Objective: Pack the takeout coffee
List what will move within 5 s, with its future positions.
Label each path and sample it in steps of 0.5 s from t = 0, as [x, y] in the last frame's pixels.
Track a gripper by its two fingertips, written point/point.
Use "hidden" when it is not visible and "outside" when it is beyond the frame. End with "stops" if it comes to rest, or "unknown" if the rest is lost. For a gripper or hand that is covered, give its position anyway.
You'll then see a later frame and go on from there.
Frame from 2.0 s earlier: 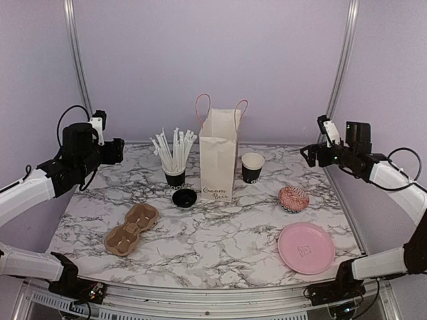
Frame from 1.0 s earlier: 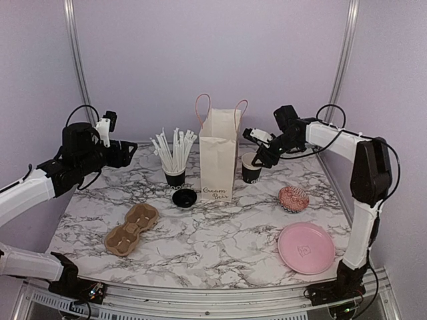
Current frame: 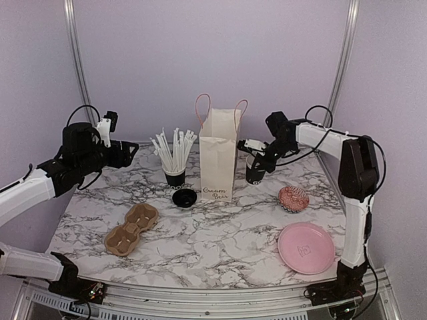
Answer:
black paper coffee cup: [256, 169] [251, 192] [223, 229] [215, 237] stops
black plastic lid: [184, 197] [184, 197] [184, 197] [184, 197] [184, 197] [184, 197] [184, 197] [185, 199] [181, 197] [180, 165] [198, 135]
robot's left gripper: [119, 144]/[137, 146] [123, 145]/[140, 147] [124, 148]/[143, 152] [128, 151]/[146, 155] [146, 161]/[161, 168] [170, 174]/[179, 180] [181, 194]/[190, 204] [186, 198]/[192, 206] [185, 202]/[187, 204] [186, 173]/[188, 174] [201, 140]/[202, 141]
robot's right gripper: [253, 170]/[253, 170] [254, 189]/[254, 188] [221, 239]/[221, 238] [219, 244]/[217, 240] [234, 228]/[228, 216] [279, 201]/[282, 192] [279, 191]/[283, 182] [279, 192]/[283, 183] [279, 192]/[282, 184] [276, 174]/[279, 164] [245, 142]/[241, 135]

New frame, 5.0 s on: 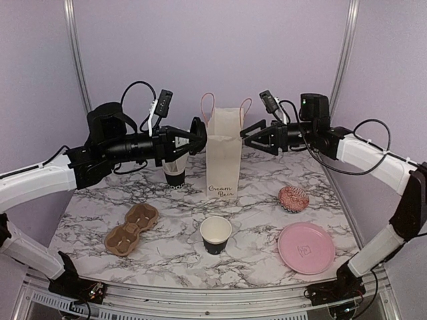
black paper coffee cup: [216, 235] [216, 235] [216, 235] [216, 235] [216, 235] [216, 235] [216, 235] [216, 235] [216, 235] [205, 233] [193, 231]
black plastic lid: [198, 135] [213, 140] [216, 141] [217, 140] [212, 144] [186, 180] [195, 203] [213, 209] stops
robot's left gripper: [201, 140]/[202, 141] [215, 144]/[215, 145] [218, 145]/[219, 146] [221, 145]/[221, 146] [217, 144]/[221, 150] [180, 183]/[188, 190] [184, 192]/[190, 197] [178, 192]/[189, 198] [164, 192]/[179, 199] [153, 184]/[169, 191] [148, 182]/[164, 188]
robot's right gripper: [245, 142]/[241, 135] [226, 138]/[216, 135] [225, 138]/[214, 135] [222, 141]/[213, 137] [219, 145]/[214, 141] [224, 160]/[224, 151] [227, 168]/[228, 156] [232, 182]/[234, 168] [236, 222]/[231, 201] [220, 242]/[213, 225] [206, 238]/[199, 217]

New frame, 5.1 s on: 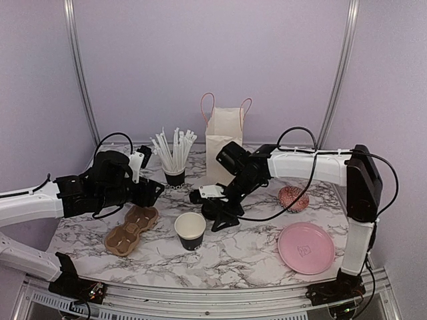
black plastic lid: [213, 209] [213, 210] [213, 210] [213, 211] [214, 212] [214, 210] [206, 217] [205, 220] [201, 223] [198, 224] [197, 227]
robot's left gripper: [147, 182]/[163, 188] [146, 183]/[162, 189] [144, 182]/[161, 188] [144, 184]/[161, 190] [145, 187]/[161, 193] [157, 208]/[170, 213] [173, 218]/[185, 223] [172, 217]/[186, 222] [158, 206]/[172, 209] stops
robot's right gripper: [214, 230]/[207, 210] [212, 209]/[214, 191] [212, 214]/[216, 196] [213, 217]/[217, 200] [213, 220]/[216, 204] [219, 198]/[219, 179] [209, 226]/[204, 207] [207, 228]/[203, 208] [202, 231]/[198, 212] [199, 234]/[195, 214] [199, 235]/[194, 216]

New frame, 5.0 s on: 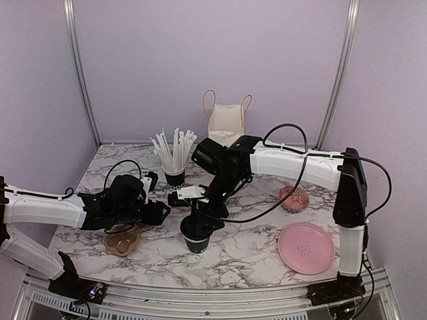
robot's left gripper: [155, 207]/[170, 210] [154, 208]/[169, 212] [154, 208]/[169, 211] [154, 208]/[169, 211] [154, 208]/[169, 211] [154, 208]/[169, 211] [155, 202]/[170, 203] [171, 218]/[184, 216] [176, 227]/[187, 225] [177, 230]/[186, 228] [181, 229]/[190, 227]
robot's right gripper: [199, 236]/[194, 216] [197, 235]/[193, 214] [196, 232]/[193, 211] [197, 234]/[193, 213] [201, 243]/[194, 218] [202, 243]/[195, 218] [199, 227]/[193, 203] [225, 214]/[226, 201] [217, 225]/[218, 217] [212, 227]/[213, 220] [213, 227]/[214, 221]

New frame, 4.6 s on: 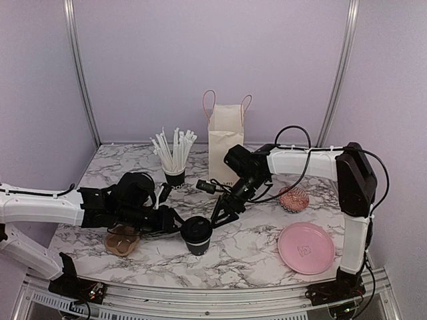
robot's left gripper: [178, 229]/[187, 227] [182, 228]/[191, 226] [186, 224]/[195, 222] [175, 213]/[191, 212] [171, 224]/[186, 230] [177, 227]/[190, 235] [181, 226]/[192, 233] [183, 226]/[194, 230] stops
robot's right gripper: [212, 227]/[213, 221] [213, 228]/[215, 223] [214, 229]/[215, 224] [215, 224]/[215, 216] [212, 243]/[209, 222] [208, 240]/[207, 218] [208, 242]/[209, 221] [207, 239]/[209, 221] [205, 239]/[208, 226] [203, 239]/[209, 229] [204, 237]/[209, 230]

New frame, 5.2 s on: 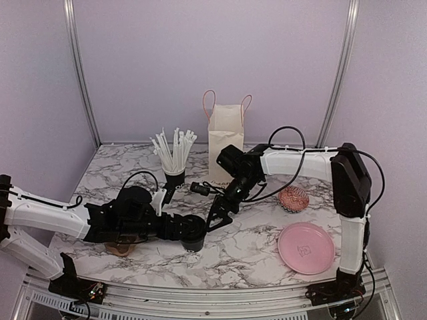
black paper coffee cup: [192, 234] [190, 233] [190, 233] [190, 233] [192, 233] [205, 229] [249, 197] [279, 168] [283, 170] stops
black plastic lid: [191, 227] [190, 227] [190, 227] [190, 227] [192, 226] [204, 221] [250, 187] [281, 160] [284, 163] stops
robot's left gripper: [178, 223]/[194, 227] [161, 198]/[185, 207] [133, 184]/[160, 186] [127, 188]/[153, 189] [127, 192]/[152, 192] [126, 193]/[152, 193] [128, 198]/[153, 199] [121, 203]/[143, 203] [122, 214]/[138, 215] [131, 196]/[148, 198] [133, 203]/[149, 203]
robot's right gripper: [207, 230]/[211, 219] [216, 222]/[215, 199] [191, 230]/[187, 204] [192, 237]/[187, 212] [192, 235]/[188, 215] [207, 227]/[205, 208] [252, 190]/[257, 177] [278, 160]/[288, 153] [276, 161]/[290, 154] [250, 124]/[262, 116] [232, 121]/[249, 116]

